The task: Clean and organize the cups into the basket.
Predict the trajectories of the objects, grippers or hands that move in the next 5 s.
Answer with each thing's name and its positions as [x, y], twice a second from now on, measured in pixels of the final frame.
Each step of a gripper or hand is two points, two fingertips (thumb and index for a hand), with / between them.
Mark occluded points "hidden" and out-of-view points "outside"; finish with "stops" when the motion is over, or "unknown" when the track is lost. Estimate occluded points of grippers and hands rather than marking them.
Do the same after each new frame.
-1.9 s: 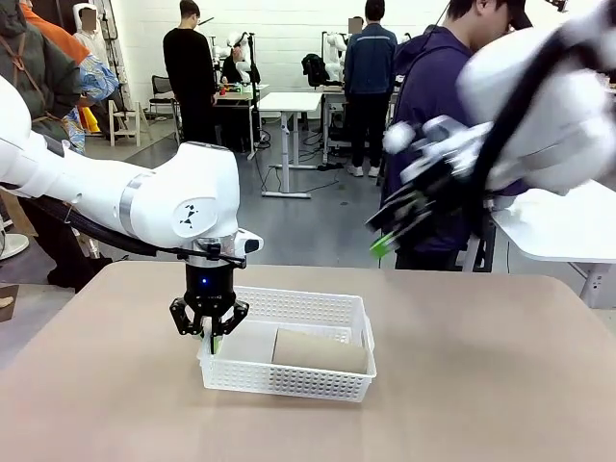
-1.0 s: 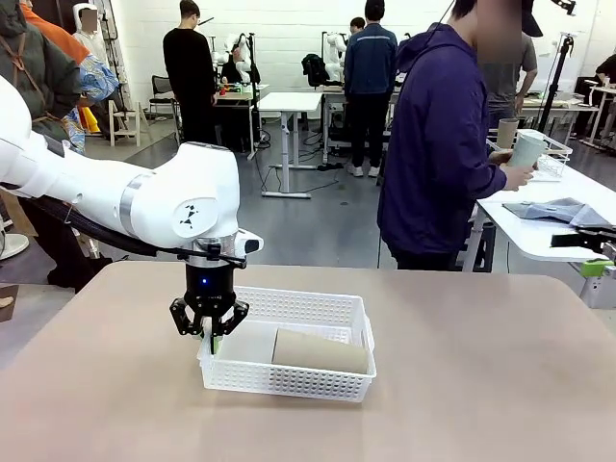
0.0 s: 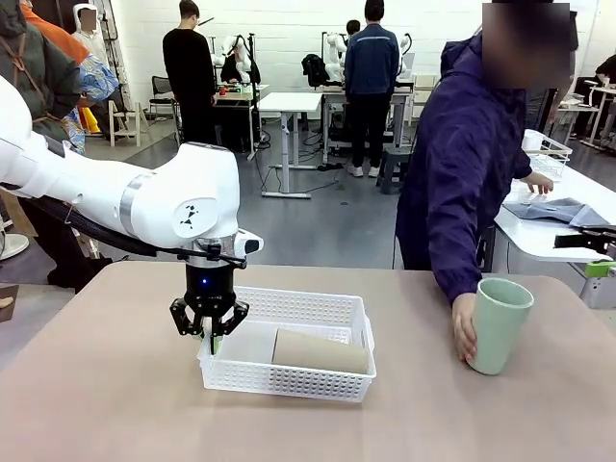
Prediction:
mint green cup: [500, 325] [500, 331] [500, 332] [500, 332] [500, 332] [500, 332] [498, 331] [494, 329] [493, 329] [496, 331] [500, 306]
brown cup: hidden hidden [506, 136] [506, 136] [506, 136] hidden [516, 119] hidden hidden hidden hidden
light blue cloth: [558, 213] [558, 213] [560, 213] [558, 207] [549, 200] [569, 147] [553, 142] [543, 148] [536, 153] [526, 154] [524, 153]
hand on the left: [484, 315]/[475, 352] [482, 297]/[456, 339] [538, 215]/[532, 229] [563, 195]/[566, 202] [538, 180]/[544, 188] [558, 127]/[570, 134] [549, 127]/[559, 135] [536, 139]/[547, 145] [530, 144]/[541, 150] [528, 136]/[536, 143] [527, 134]/[535, 141]
hand on the right: [531, 191]/[544, 193] [534, 191]/[545, 194] [512, 180]/[522, 184] [508, 176]/[517, 175] [508, 172]/[516, 173] outside [513, 96]/[523, 109] [516, 119]/[528, 120] [509, 139]/[521, 134] outside outside
robot's right gripper: [558, 242]/[587, 268] [558, 242]/[587, 268] [554, 250]/[581, 275] [532, 283]/[547, 309] [531, 306]/[553, 339] [525, 322]/[546, 354] [505, 322]/[524, 347] [493, 323]/[512, 348] [492, 325]/[512, 350] [482, 334]/[504, 359] [466, 340]/[484, 360]

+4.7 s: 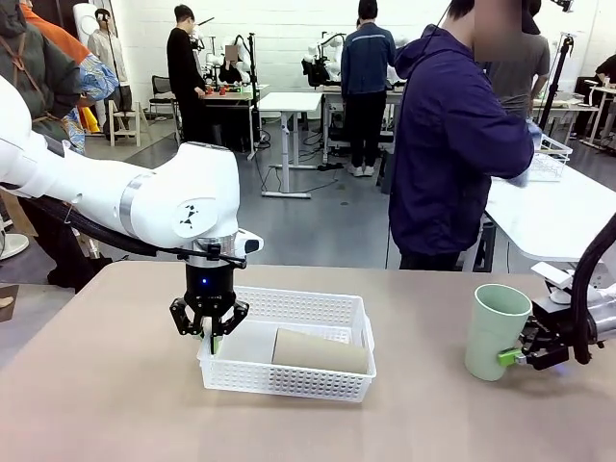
mint green cup: [497, 332] [503, 289] [509, 246] [515, 203] [512, 200] [442, 215] [363, 237] [329, 269] [322, 286] [321, 306] [318, 315]
light blue cloth: [522, 154] [525, 152] [528, 151] [531, 149] [537, 152] [538, 155] [536, 158] [526, 159] [529, 167] hidden hidden
hand on the left: [526, 133]/[533, 141] [527, 134]/[535, 141] [528, 136]/[538, 142] [528, 138]/[540, 143] [532, 138]/[545, 144] [529, 141]/[541, 147] [523, 143]/[535, 148] [515, 140]/[526, 145] outside outside outside
robot's right gripper: [476, 334]/[499, 360] [466, 344]/[480, 359] [470, 313]/[486, 335] [489, 218]/[499, 232] [489, 215]/[496, 227] [461, 211]/[475, 232] [365, 259]/[380, 279] [334, 283]/[341, 299] [330, 303]/[335, 318] [327, 321]/[332, 336] [325, 331]/[331, 346]

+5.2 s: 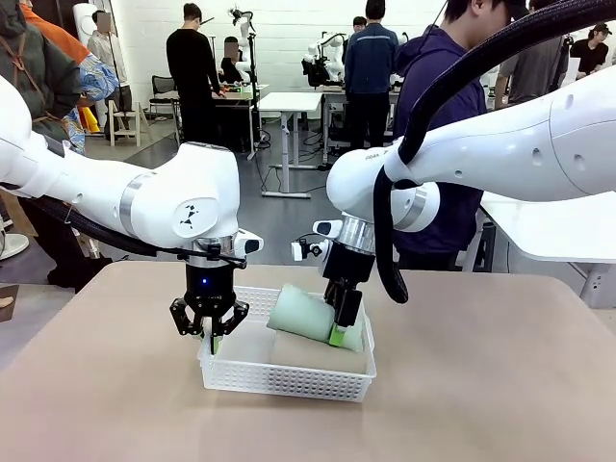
light blue cloth: hidden hidden [537, 162] [529, 164] [521, 166] [510, 168] [506, 170] [529, 150] [542, 163] [551, 186] [555, 203]
robot's right gripper: [325, 328]/[332, 345] [325, 326]/[333, 342] [329, 300]/[337, 318] [336, 301]/[345, 323] [338, 296]/[349, 322] [336, 297]/[348, 323] [328, 287]/[341, 313] [347, 273]/[361, 300] [434, 207]/[442, 235] [546, 221]/[561, 254] [558, 260]/[578, 292]

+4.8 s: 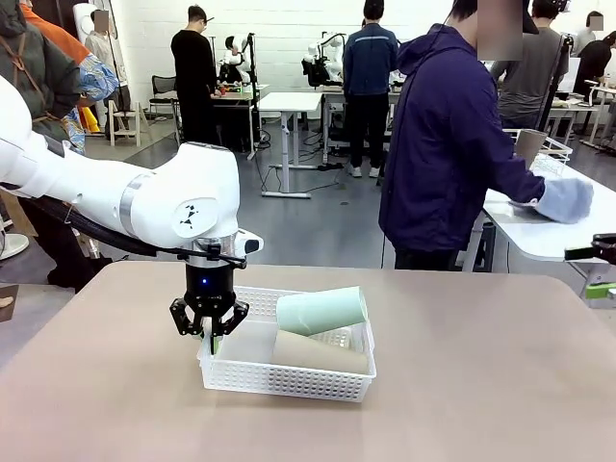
brown cup: [526, 151] [533, 157] [519, 211] [495, 303] [498, 327] [498, 327] [498, 327] [498, 327] [494, 329] [490, 332] [485, 335]
light blue cloth: [556, 200] [553, 208] [551, 213] [551, 213] [546, 213] [533, 212] [521, 212] [574, 162] [573, 168] [560, 187] [547, 207]
hand on the left: [567, 192]/[580, 199] [551, 180]/[558, 187] [518, 217]/[516, 234] [481, 296]/[475, 330] [487, 301]/[484, 332] [503, 261]/[504, 280] [520, 220]/[524, 228] [590, 130]/[599, 134] [602, 143]/[612, 148] [599, 182]/[609, 189] [596, 220]/[606, 230]
hand on the right: [514, 152]/[526, 159] [521, 153]/[545, 162] [524, 169]/[549, 174] [524, 189]/[537, 191] [528, 188]/[538, 193] outside outside [561, 100]/[565, 92] outside outside outside
robot's right gripper: [567, 254]/[585, 288] [557, 258]/[577, 290] [561, 260]/[580, 293] [560, 260]/[580, 293] [560, 260]/[580, 293] [552, 295]/[570, 327] [528, 319]/[543, 351] [497, 321]/[513, 353] [482, 325]/[500, 357] [469, 323]/[487, 354] [464, 337]/[468, 344]

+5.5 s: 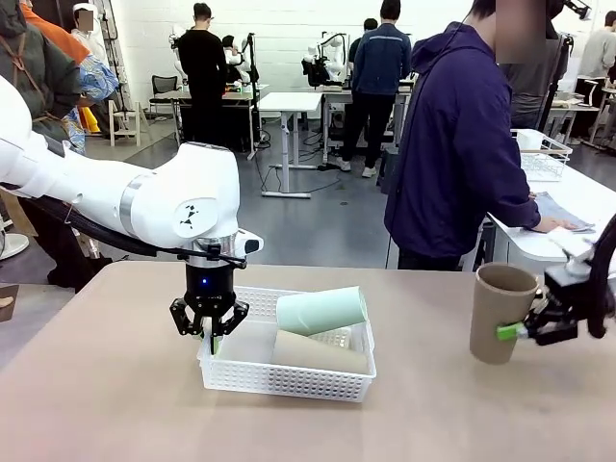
mint green cup: [321, 311] [321, 311] [321, 311] [321, 311] [321, 311] [321, 311] [321, 311] [319, 325] stops
brown cup: [501, 313] [523, 236] [515, 238] [502, 236] [457, 250] [404, 267] [350, 284] [344, 286] [344, 286] [337, 292] [326, 302]
hand on the left: [561, 221]/[577, 227] outside outside outside outside outside [553, 219]/[571, 228] [552, 222]/[567, 231] [566, 226]/[582, 235] [572, 228]/[588, 237] [572, 228]/[588, 237]
hand on the right: [529, 197]/[537, 195] outside [553, 178]/[561, 171] outside outside outside [513, 193]/[527, 191] [512, 193]/[526, 190] [522, 198]/[532, 196] [527, 201]/[536, 199] [527, 202]/[536, 199]
robot's right gripper: [477, 305]/[496, 333] [494, 233]/[517, 257] [486, 236]/[508, 260] [482, 236]/[506, 262] [405, 256]/[426, 275] [367, 285]/[383, 299] [342, 288]/[355, 305] [338, 287]/[347, 308] [338, 287]/[347, 308] [334, 291]/[342, 312] [320, 304]/[326, 326]

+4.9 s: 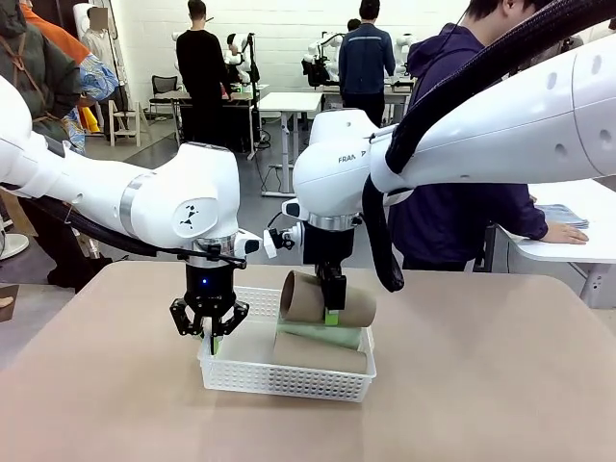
brown cup: [327, 300] [324, 309] [323, 312] [323, 314] stops
robot's right gripper: [322, 302]/[329, 324] [319, 305]/[326, 329] [319, 304]/[326, 330] [331, 277]/[338, 305] [405, 241]/[414, 278] [464, 278]/[475, 317] [462, 281]/[473, 319] [486, 265]/[508, 299] [557, 275]/[584, 304] [561, 282]/[588, 313] [561, 281]/[587, 311]

